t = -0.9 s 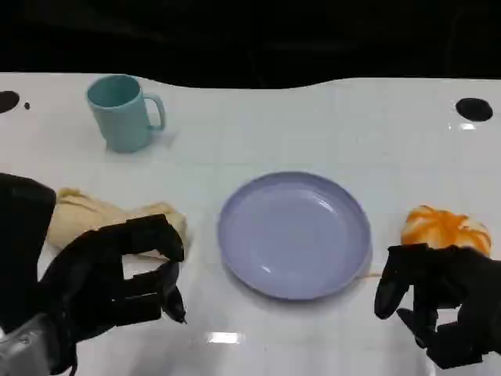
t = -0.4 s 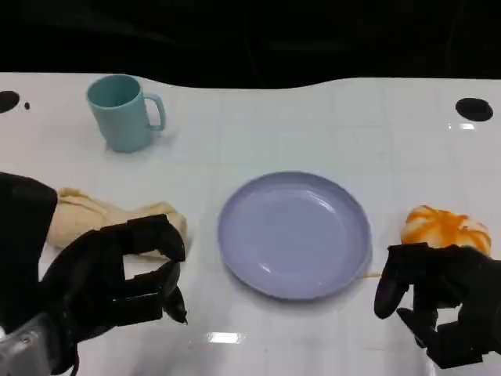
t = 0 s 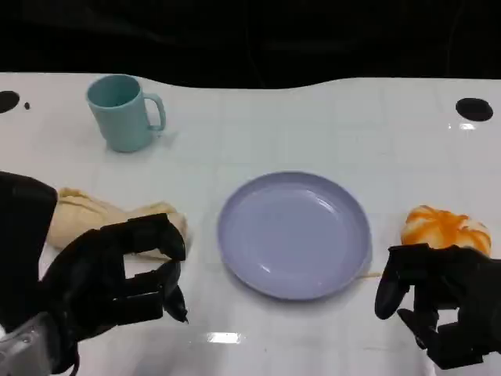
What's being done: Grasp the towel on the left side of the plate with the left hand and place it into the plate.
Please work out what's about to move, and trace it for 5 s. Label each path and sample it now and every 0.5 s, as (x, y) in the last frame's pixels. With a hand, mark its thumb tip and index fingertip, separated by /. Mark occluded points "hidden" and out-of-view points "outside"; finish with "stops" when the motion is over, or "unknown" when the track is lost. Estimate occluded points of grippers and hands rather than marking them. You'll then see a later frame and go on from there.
rolled beige towel: (117, 226) (117, 226) (117, 226) (117, 226) (117, 225) (114, 223) (118, 224) (188, 191) (267, 201) (307, 271) (295, 271)
left black robot hand: (176, 262)/(181, 258) (170, 255)/(186, 244) (179, 269)/(189, 199) (150, 254)/(164, 188) (131, 242)/(146, 190) (126, 237)/(141, 204) (133, 237)/(140, 208) (181, 199)/(190, 158) (254, 194)/(276, 161) (269, 234)/(316, 207) (247, 231)/(279, 179)
right black robot hand: (399, 311)/(382, 316) (398, 312)/(380, 317) (395, 312)/(378, 316) (395, 311)/(378, 316) (395, 311)/(377, 316) (394, 312)/(377, 316) (395, 312)/(377, 316) (391, 314)/(373, 319) (389, 318)/(371, 322) (389, 318)/(371, 323) (394, 313)/(377, 319)

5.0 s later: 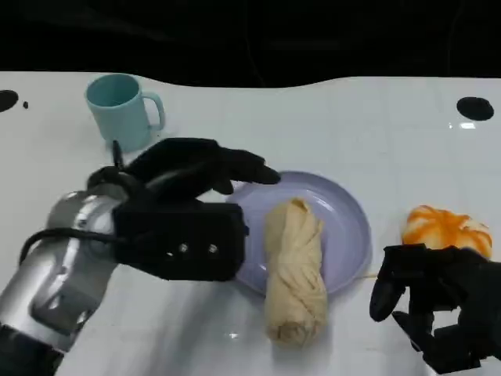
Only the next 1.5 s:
left black robot hand: (247, 231)/(279, 179) (218, 228)/(239, 199) (168, 246)/(182, 244) (164, 256)/(170, 251)

